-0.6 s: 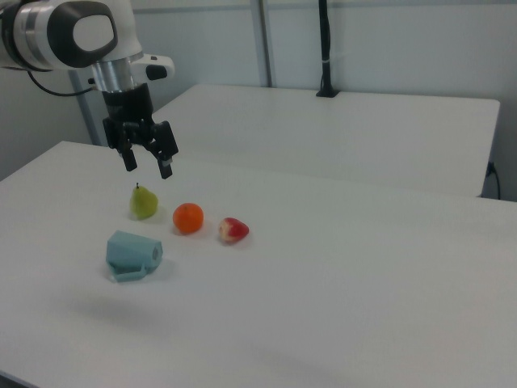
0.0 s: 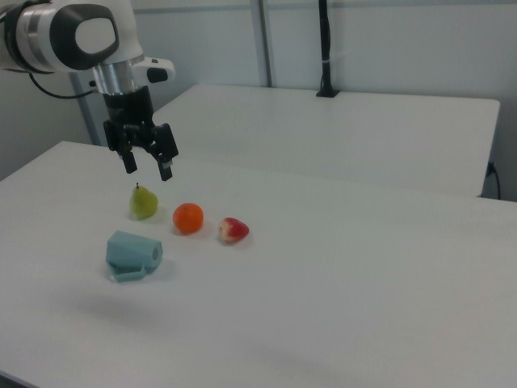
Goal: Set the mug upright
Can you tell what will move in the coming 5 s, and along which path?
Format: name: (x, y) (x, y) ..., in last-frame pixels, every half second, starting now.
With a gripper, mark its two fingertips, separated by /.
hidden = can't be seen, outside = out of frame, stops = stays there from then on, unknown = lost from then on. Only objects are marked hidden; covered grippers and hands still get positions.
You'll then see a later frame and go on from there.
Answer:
light blue mug: (134, 255) (134, 255) (134, 255) (134, 255) (134, 256) (136, 253) (139, 246) (134, 244) (126, 244) stops
black robot gripper: (132, 171)/(166, 179) (103, 181)/(134, 176) (75, 190)/(101, 173) (90, 210)/(108, 196) (111, 231)/(122, 223) (127, 241)/(133, 236) (135, 237)/(141, 232) (135, 236)/(141, 233) (132, 236)/(138, 235) (132, 230)/(145, 230) (135, 216)/(162, 216)

